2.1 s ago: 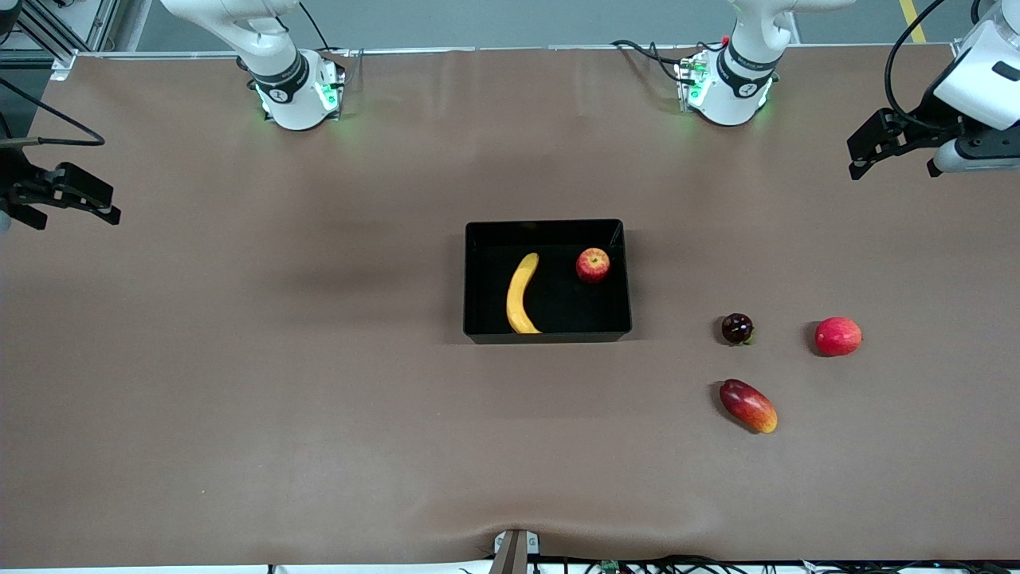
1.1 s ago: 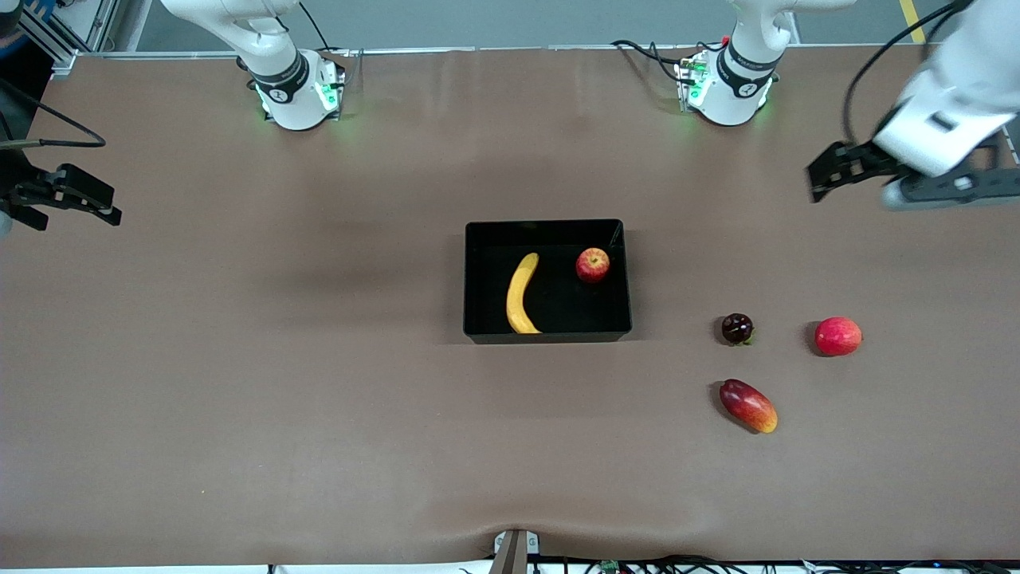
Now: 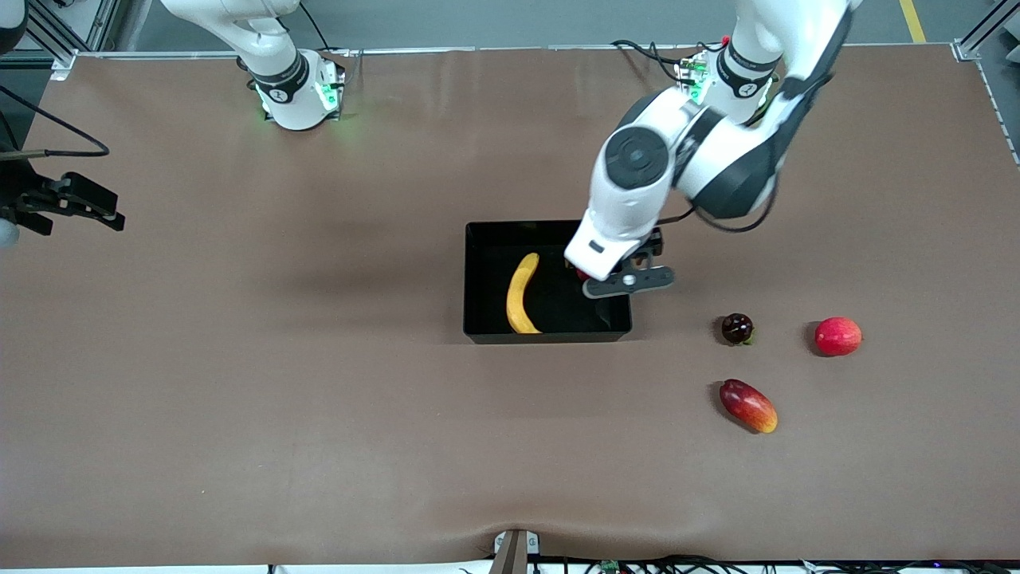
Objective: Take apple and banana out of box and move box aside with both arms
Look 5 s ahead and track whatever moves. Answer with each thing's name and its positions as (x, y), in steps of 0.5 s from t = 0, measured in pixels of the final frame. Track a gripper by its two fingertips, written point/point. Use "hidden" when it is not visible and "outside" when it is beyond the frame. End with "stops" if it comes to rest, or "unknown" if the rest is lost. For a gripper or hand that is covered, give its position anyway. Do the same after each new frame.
red apple: (593, 265) (593, 265) (593, 265) (593, 265) (593, 265) hidden hidden hidden (792, 362) (791, 366) (790, 371)
robot's left gripper: (584, 268)/(634, 261) (565, 266)/(607, 250) (568, 268)/(605, 248) (572, 268)/(604, 250) (570, 270)/(597, 255) (583, 275)/(616, 258) (671, 310)/(708, 296) (746, 331)/(785, 321) (781, 361)/(820, 355) (783, 374)/(819, 370) (772, 370)/(808, 367)
robot's right gripper: (52, 228)/(119, 224) (55, 232)/(120, 228) (57, 234)/(123, 230) (61, 236)/(126, 233) (67, 240)/(131, 236) (66, 240)/(130, 236) (69, 241)/(134, 236) (77, 238)/(142, 232) stops

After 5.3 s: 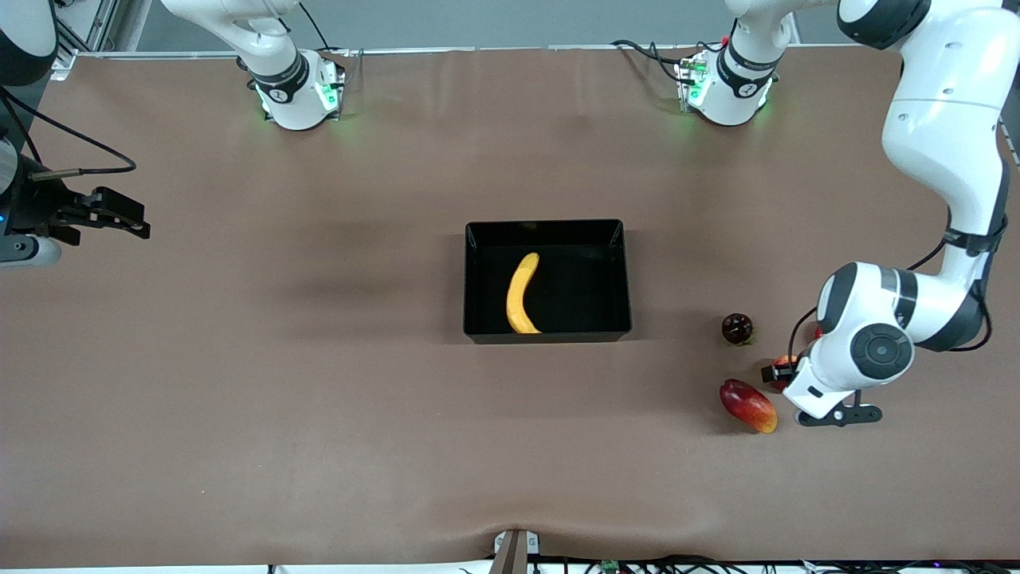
yellow banana: (520, 295) (520, 295) (520, 295) (520, 295) (520, 295) (520, 295) (520, 295) (520, 295) (522, 298) (530, 306) (539, 305)
robot's left gripper: (774, 376)/(821, 371) (758, 361)/(811, 359) (685, 335)/(738, 333) (603, 302)/(653, 300) (539, 279)/(586, 277) (503, 283)/(547, 284) (499, 283)/(539, 284) (497, 279)/(537, 280) (500, 281)/(531, 282) (505, 293)/(522, 294) (517, 282)/(535, 282)
robot's right gripper: (81, 238)/(145, 232) (81, 238)/(145, 232) (84, 240)/(148, 234) (89, 244)/(152, 238) (99, 245)/(162, 238) (104, 246)/(167, 238) (106, 247)/(168, 239) (112, 251)/(172, 244) (118, 254)/(177, 247) (123, 248)/(182, 241) (154, 246)/(210, 238)

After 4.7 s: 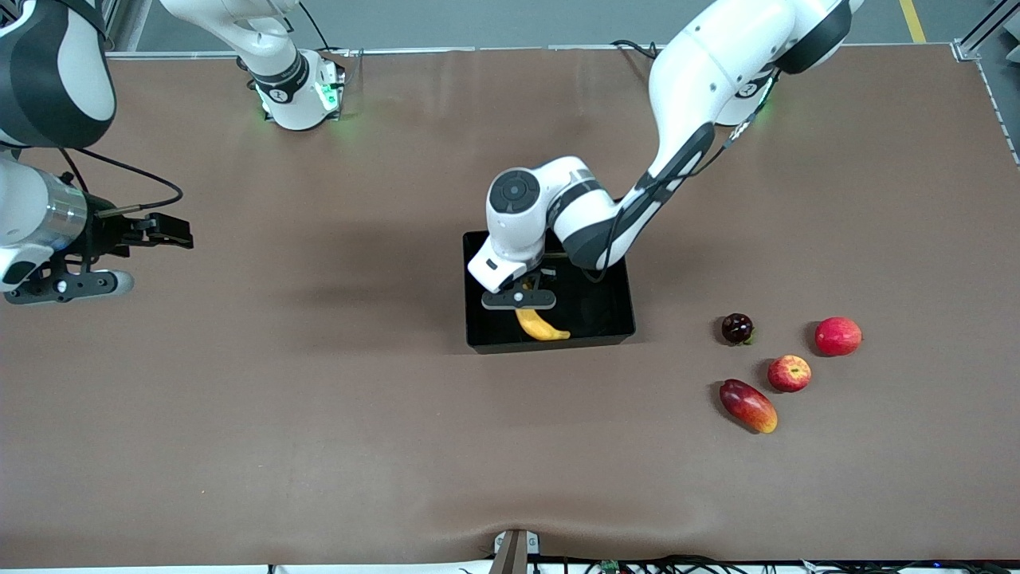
yellow banana: (534, 309) (584, 316) (681, 347) (768, 384) (817, 410) (833, 425) (814, 431) stops
black box: (548, 287) (548, 287) (548, 287) (548, 287) (544, 291) (530, 298) (465, 295) (320, 292) (263, 289) (245, 291) (242, 292)
robot's left gripper: (511, 293)/(528, 293) (547, 282)/(567, 283) (674, 309)/(695, 314) (774, 345)/(794, 355) (828, 365)/(844, 379) (838, 394)/(851, 410) (819, 402)/(831, 417) (817, 398)/(848, 430) (837, 395)/(885, 427) (844, 372)/(908, 393) (869, 301)/(939, 308)
robot's right gripper: (129, 249)/(188, 242) (196, 239)/(250, 233) (341, 251)/(393, 251) (437, 282)/(482, 283) (464, 295)/(489, 295) (453, 296)/(455, 296) (378, 286)/(381, 286) (232, 289)/(235, 289) (183, 290)/(185, 290) (161, 295)/(165, 295) (129, 303)/(164, 299)

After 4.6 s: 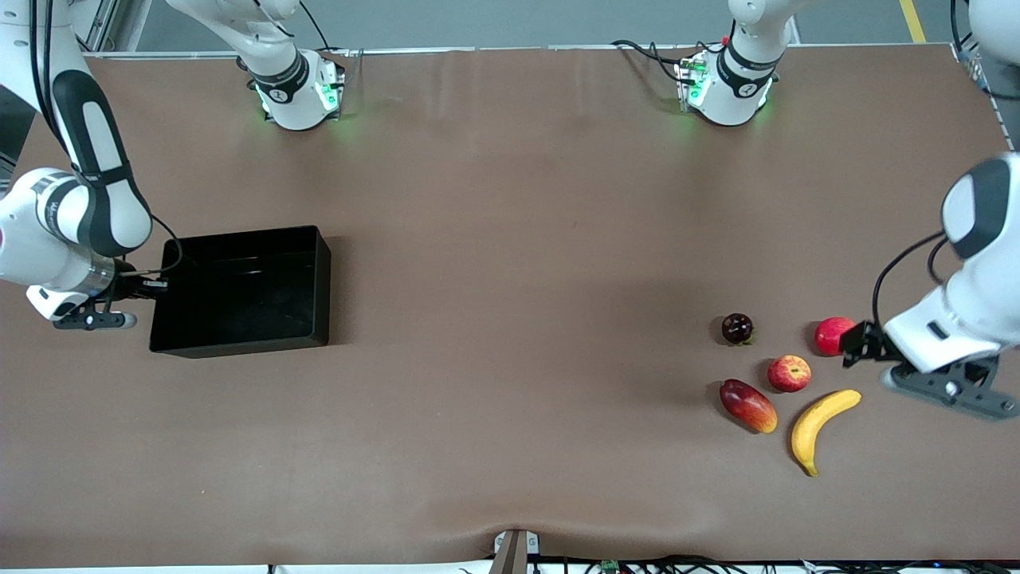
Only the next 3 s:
robot's left gripper: (847, 364)/(913, 383) (873, 292)/(944, 298) (867, 245)/(939, 249) (850, 209)/(921, 211) (866, 160)/(938, 159) (871, 158)/(942, 157) (872, 171)/(941, 165)
robot's right gripper: (161, 296)/(169, 295) (121, 308)/(161, 301) (93, 326)/(151, 306) (70, 223)/(138, 205) (62, 182)/(128, 172) (52, 189)/(118, 181) (51, 189)/(117, 182)

